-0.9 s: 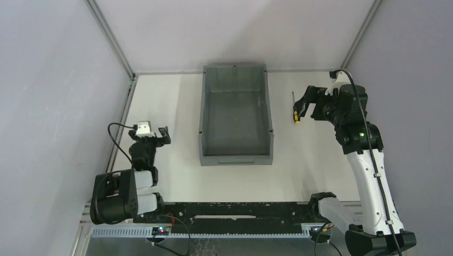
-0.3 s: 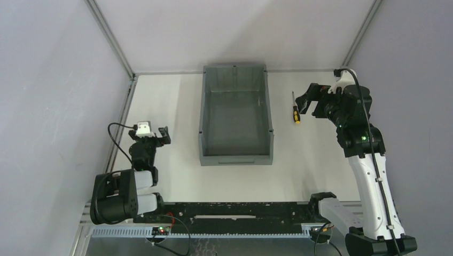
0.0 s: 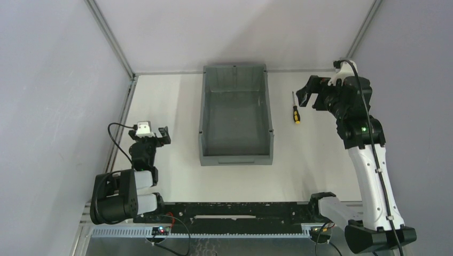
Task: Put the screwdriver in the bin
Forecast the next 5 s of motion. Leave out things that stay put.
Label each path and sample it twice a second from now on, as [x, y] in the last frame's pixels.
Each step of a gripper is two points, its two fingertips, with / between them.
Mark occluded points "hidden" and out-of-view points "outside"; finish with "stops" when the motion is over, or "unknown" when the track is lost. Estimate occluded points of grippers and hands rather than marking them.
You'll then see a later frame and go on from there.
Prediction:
screwdriver with black and yellow handle: [296, 108] [296, 108] [296, 108] [296, 108] [296, 108] [296, 108] [296, 108] [296, 109] [299, 101] [297, 91] [281, 84]
right gripper: [300, 105]/[315, 108] [301, 81]/[316, 84] [294, 87]/[314, 89] [290, 98]/[310, 99] [290, 107]/[305, 108] [292, 111]/[302, 111] [294, 112]/[300, 112] [294, 112]/[299, 112] [296, 105]/[301, 106] [294, 94]/[298, 96] [278, 87]/[283, 90]

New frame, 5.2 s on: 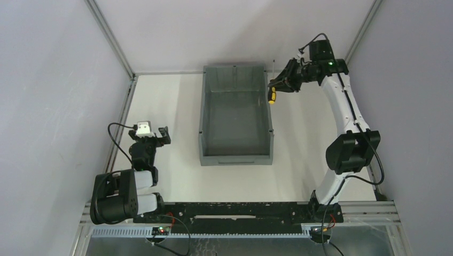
screwdriver with black and yellow handle: [273, 83] [247, 83] [239, 95] [236, 107] [236, 113] [236, 116] stops
right gripper: [269, 86]/[274, 89] [246, 85]/[251, 88] [236, 97]/[242, 99] [234, 109]/[239, 110] [233, 115]/[239, 116] [233, 118]/[239, 119] [231, 118]/[239, 120] [229, 119]/[241, 121] [233, 96]/[249, 99] [266, 76]/[279, 80] [286, 104]/[299, 106]

